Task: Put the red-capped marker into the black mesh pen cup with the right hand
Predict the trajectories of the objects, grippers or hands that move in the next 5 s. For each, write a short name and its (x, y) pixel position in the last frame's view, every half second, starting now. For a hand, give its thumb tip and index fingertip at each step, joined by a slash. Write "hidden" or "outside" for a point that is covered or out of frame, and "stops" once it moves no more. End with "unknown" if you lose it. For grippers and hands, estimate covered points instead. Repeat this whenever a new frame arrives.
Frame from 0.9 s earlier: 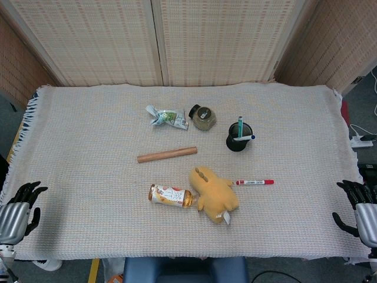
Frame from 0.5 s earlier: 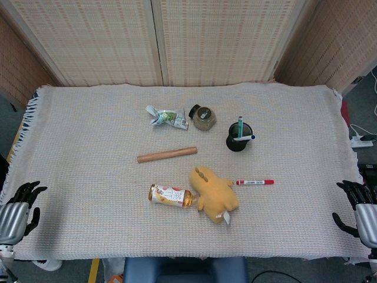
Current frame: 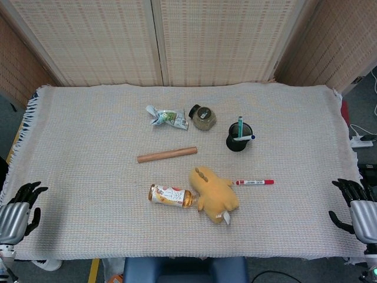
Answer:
red-capped marker: (255, 182) (255, 182) (255, 182) (255, 182) (255, 182) (255, 182) (257, 182) (253, 180) (239, 169) (244, 133) (241, 120)
right robot hand: (330, 212)/(332, 182) (296, 190)/(290, 168) (268, 191)/(260, 171) (250, 191)/(241, 174) (248, 188)/(242, 176) (249, 185)/(245, 177) (248, 186)/(246, 179) (244, 185)/(243, 179) (230, 173)/(230, 167) (240, 133)/(243, 125) (241, 121)/(245, 114)

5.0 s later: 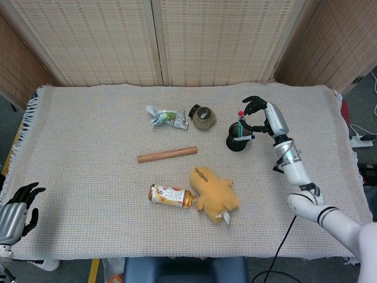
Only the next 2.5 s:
red-capped marker: (241, 120) (237, 129) (236, 138) stops
right robot hand: (241, 121)/(245, 114) (236, 129)/(239, 121) (234, 134)/(232, 114) (278, 176)/(274, 157) (306, 209)/(304, 193) (314, 214)/(313, 199)

